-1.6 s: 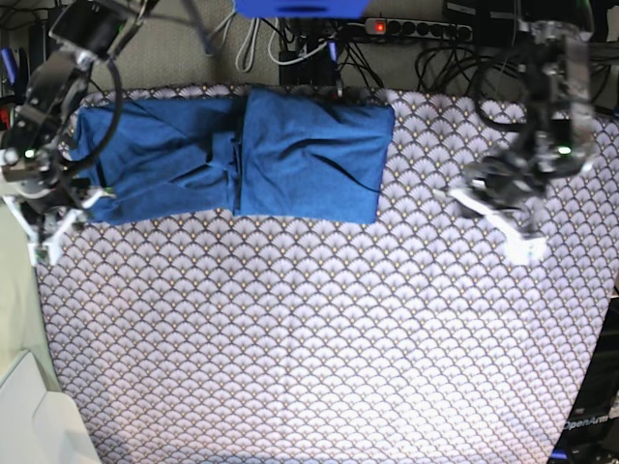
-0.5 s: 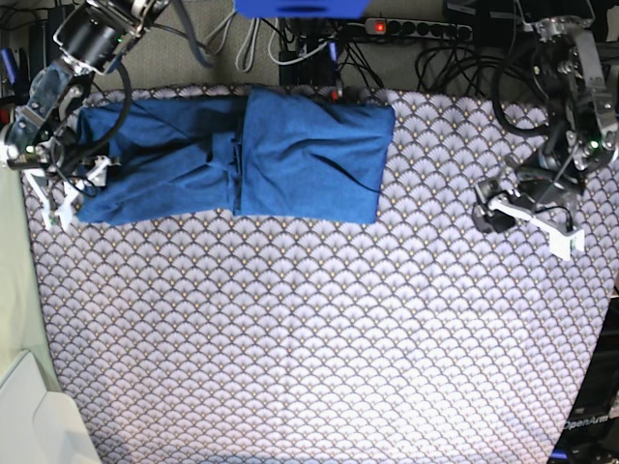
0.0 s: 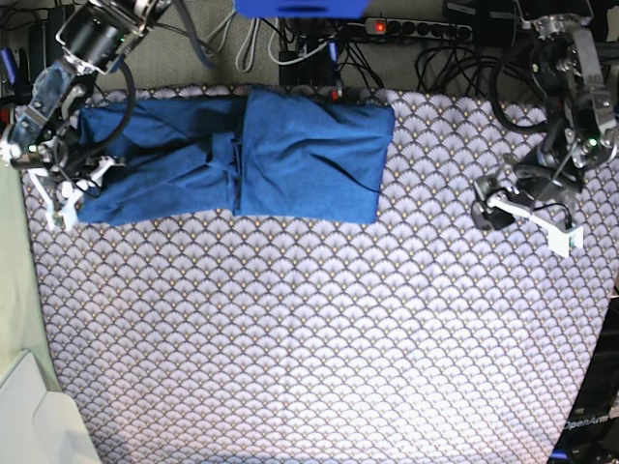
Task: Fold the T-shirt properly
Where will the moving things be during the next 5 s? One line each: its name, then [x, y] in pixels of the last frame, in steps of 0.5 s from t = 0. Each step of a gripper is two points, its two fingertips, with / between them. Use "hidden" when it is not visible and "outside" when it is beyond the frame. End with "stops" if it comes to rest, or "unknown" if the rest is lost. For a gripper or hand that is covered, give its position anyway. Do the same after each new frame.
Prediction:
robot's left gripper: [511, 208]/[476, 223] [553, 210]/[521, 230] [574, 205]/[544, 228] [574, 202]/[545, 225] [575, 202]/[545, 225] [574, 201]/[545, 225] [574, 203]/[545, 227] [574, 203]/[545, 227] [573, 210]/[543, 234] stops
robot's right gripper: [104, 175]/[88, 175] [87, 181]/[84, 181] [98, 183]/[96, 183] [91, 186]/[89, 186] [92, 162]/[74, 163] [93, 198]/[63, 197] [157, 234]/[125, 240] [157, 226]/[126, 232] [147, 221]/[116, 227] [157, 203]/[127, 208] [140, 200]/[139, 200]

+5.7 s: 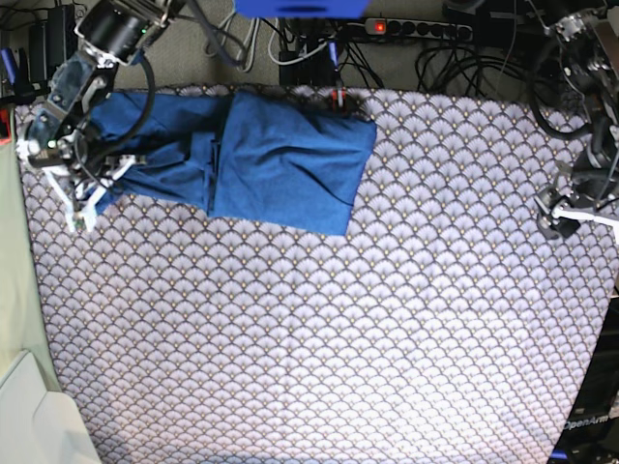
blue T-shirt: [230, 158] [229, 158] [224, 158] [218, 157] [214, 157] [213, 157] [213, 157] [209, 156] [216, 156] [240, 160] [266, 163]
robot's left gripper: [573, 210]/[543, 234] [573, 210]/[543, 234] [573, 210]/[543, 234] [573, 210]/[544, 234] [573, 210]/[544, 233] [574, 209]/[544, 233] [574, 209]/[544, 233] [574, 209]/[545, 233] [576, 209]/[547, 233] outside/[594, 228] outside
robot's right gripper: [115, 180]/[113, 180] [117, 176]/[103, 177] [106, 179]/[75, 181] [95, 157]/[64, 156] [68, 154]/[38, 150] [78, 150]/[48, 146] [87, 147]/[58, 142] [77, 145]/[74, 145] [94, 164]/[91, 164] [154, 184]/[150, 185] [253, 205]/[250, 206]

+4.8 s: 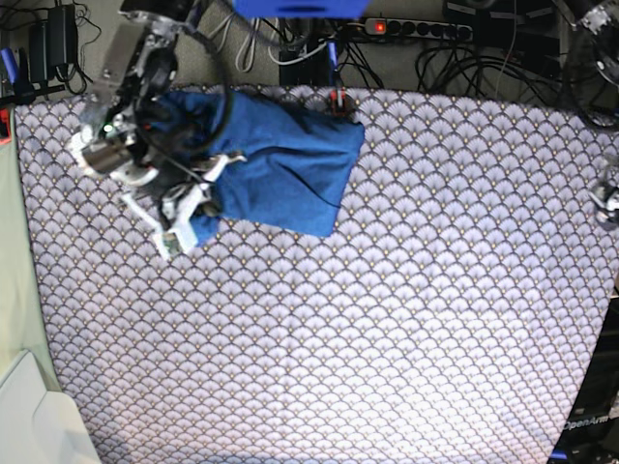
blue T-shirt: [255, 163] [271, 164] [275, 164] stops
robot's left gripper: outside/[603, 225] outside outside/[617, 226] outside/[617, 226] outside/[617, 230] stops
robot's right gripper: [220, 208]/[217, 209] [296, 200]/[293, 200] [319, 204]/[316, 205] [353, 202]/[328, 211] [234, 228]/[231, 228] [227, 193]/[226, 193] [296, 153]/[295, 153] [302, 147]/[302, 148] [313, 141]/[304, 147] [309, 144]/[300, 149] [312, 138]/[289, 153]

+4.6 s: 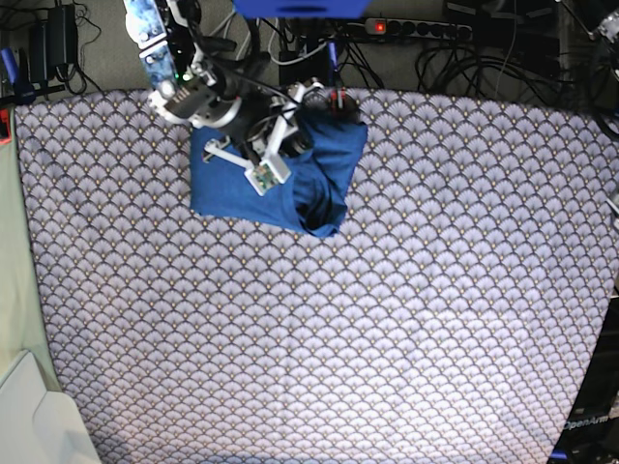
robot's left gripper: outside/[617, 232] outside/[617, 232] outside/[617, 232] outside/[617, 232] outside/[617, 231] outside/[617, 231] [570, 226]/[540, 238] [382, 211]/[346, 204] [361, 196]/[320, 192] [319, 176]/[278, 165] [308, 183]/[302, 182]
robot's right gripper: [309, 144]/[299, 150] [312, 138]/[289, 153] [304, 138]/[302, 139] [340, 141]/[339, 142] [369, 118]/[367, 120] [368, 112]/[357, 123] [282, 172]/[270, 179] [160, 204]/[148, 207] [141, 202]/[129, 204] [141, 201]/[129, 203] [117, 206]/[105, 208]

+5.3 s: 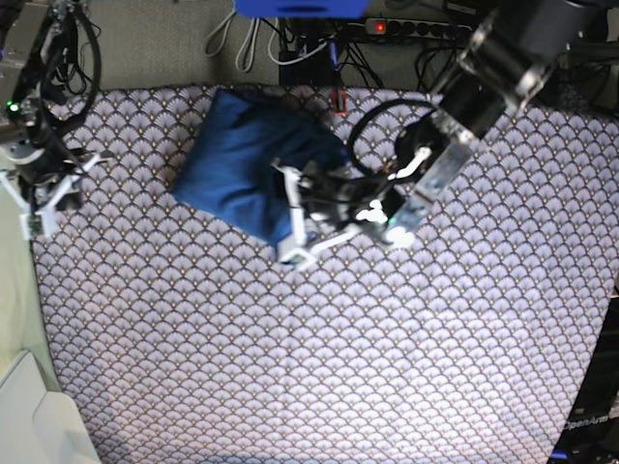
blue T-shirt: [259, 169] [266, 191] [268, 203] [264, 204] [256, 203] [254, 204] [256, 210] [257, 222] stops
robot's left gripper: [283, 193]/[277, 189] [292, 224]/[290, 217] [280, 233]/[281, 226] [263, 230]/[264, 223] [242, 234]/[243, 227] [247, 240]/[248, 232] [259, 284]/[264, 222] [280, 340]/[266, 275] [266, 330]/[250, 264] [264, 314]/[244, 252] [280, 304]/[242, 255]
robot's right gripper: [79, 203]/[67, 205] [19, 182]/[8, 182] [11, 171]/[0, 171] [12, 171]/[1, 171] [19, 170]/[7, 170] [21, 170]/[10, 170] [22, 167]/[11, 167] [22, 167]/[11, 167] [29, 168]/[18, 168] stops

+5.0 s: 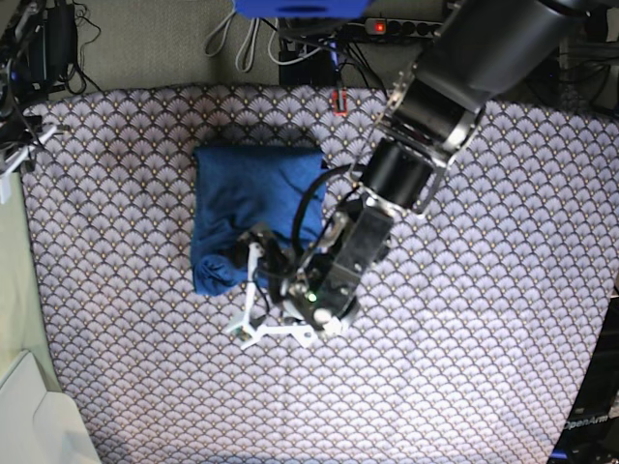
robot's left gripper: [280, 304]/[242, 255] [283, 305]/[244, 259] [301, 307]/[262, 260] [354, 370]/[299, 332] [540, 282]/[485, 253] [601, 214]/[547, 199] [608, 213]/[554, 200] [616, 213]/[562, 200] stops
robot's right gripper: [33, 167]/[22, 167] [37, 164]/[25, 165] [38, 164]/[27, 164] [56, 178]/[45, 179] [150, 247]/[139, 252] [199, 246]/[189, 251] [246, 266]/[236, 270] [244, 322]/[235, 325] [291, 306]/[280, 312] [310, 273]/[301, 278] [301, 306]/[292, 311]

